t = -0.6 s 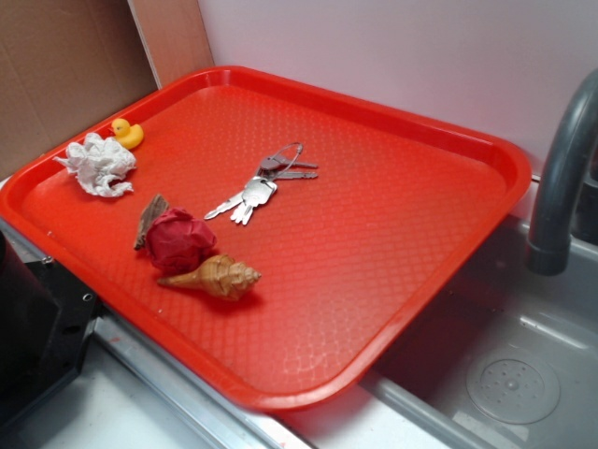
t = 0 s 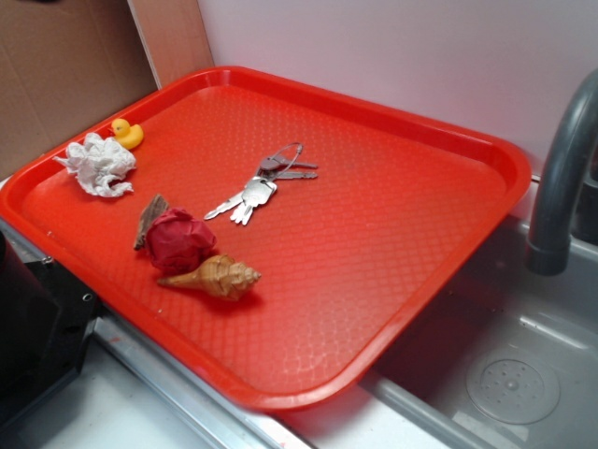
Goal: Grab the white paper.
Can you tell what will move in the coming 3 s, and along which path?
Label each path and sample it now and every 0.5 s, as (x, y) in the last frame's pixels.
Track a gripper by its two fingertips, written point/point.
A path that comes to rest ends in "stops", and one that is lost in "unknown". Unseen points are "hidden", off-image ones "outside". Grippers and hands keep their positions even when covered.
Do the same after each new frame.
crumpled white paper: (99, 165) (99, 165) (99, 165) (99, 165) (101, 166) (97, 166) (77, 157)
robot's right gripper: (11, 11)/(64, 19) (34, 87)/(109, 77) (38, 127)/(110, 110) (40, 126)/(111, 107) (67, 176)/(131, 162) (99, 184)/(133, 180) (83, 125)/(104, 124)

